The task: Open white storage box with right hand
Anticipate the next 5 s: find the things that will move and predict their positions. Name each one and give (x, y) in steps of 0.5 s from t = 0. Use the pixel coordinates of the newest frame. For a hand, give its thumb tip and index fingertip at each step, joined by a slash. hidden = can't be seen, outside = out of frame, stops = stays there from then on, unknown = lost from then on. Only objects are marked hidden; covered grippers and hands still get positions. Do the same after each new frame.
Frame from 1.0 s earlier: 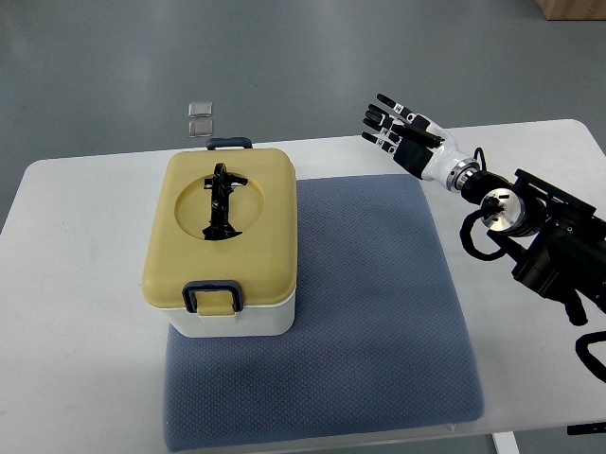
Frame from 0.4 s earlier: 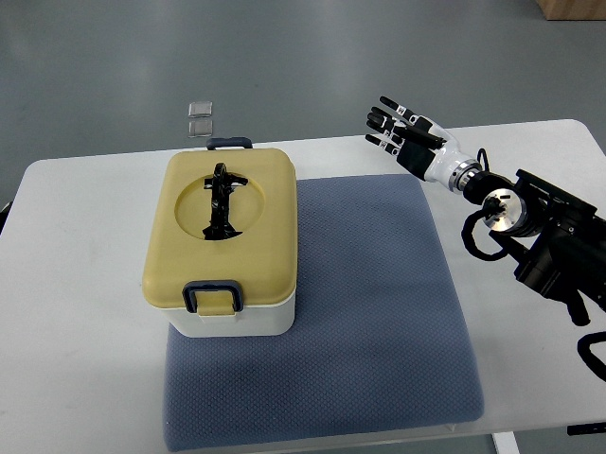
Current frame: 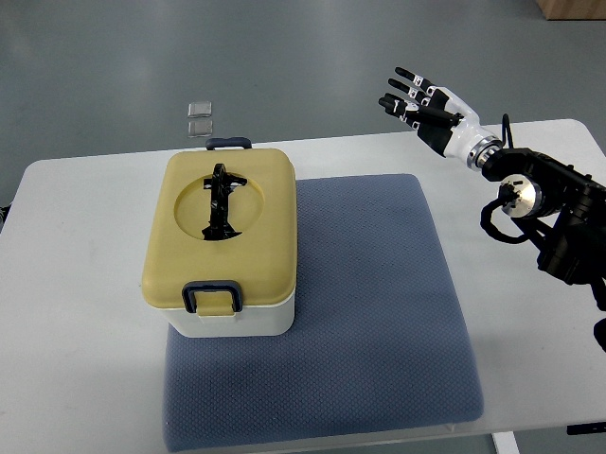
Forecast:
yellow lid with black handle: (222, 225) (222, 225) (222, 225) (222, 225) (222, 225) (222, 225) (222, 225) (222, 225) (222, 225) (224, 214) (245, 151)
white and black robot hand: (381, 101)/(396, 70) (370, 96)/(380, 30) (329, 101)/(296, 12) (298, 128)/(225, 55) (266, 171)/(171, 145) (257, 190)/(160, 184) (257, 195)/(165, 193) (251, 199)/(173, 199) (239, 197)/(192, 202) (239, 179)/(208, 183) (278, 100)/(247, 91)

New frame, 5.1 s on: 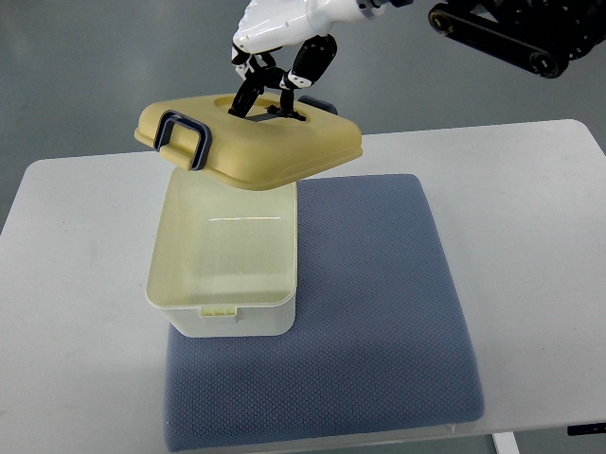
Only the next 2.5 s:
yellow lid with black handle: (249, 139) (386, 128) (409, 185) (398, 194) (388, 203) (377, 212)
white and black robot hand: (285, 85)/(254, 74) (414, 83)/(390, 75) (437, 151)/(415, 145) (421, 127)/(407, 113) (405, 103)/(400, 81) (389, 78)/(393, 50)

